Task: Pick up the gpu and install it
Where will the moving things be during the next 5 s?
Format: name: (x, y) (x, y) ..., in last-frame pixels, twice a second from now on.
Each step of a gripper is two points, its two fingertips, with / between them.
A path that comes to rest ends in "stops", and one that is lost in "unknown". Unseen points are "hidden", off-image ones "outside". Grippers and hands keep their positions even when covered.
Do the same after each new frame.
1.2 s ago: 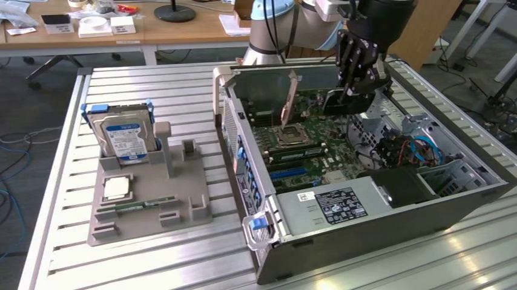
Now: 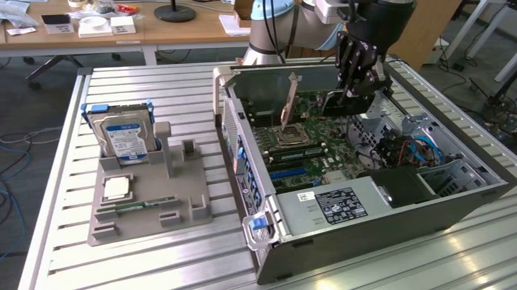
graphics card with metal bracket: (330, 103) (330, 103) (331, 103) (331, 104) (331, 106) (331, 108) (330, 109) (329, 111) (327, 113) stops
black robot gripper: (346, 99)/(343, 93) (346, 99)/(343, 93) (346, 99)/(344, 93) (347, 100)/(344, 93) (346, 102)/(343, 95) (345, 104)/(343, 97) (345, 106)/(342, 99) (344, 108)/(341, 101) (343, 110)/(340, 103) stops

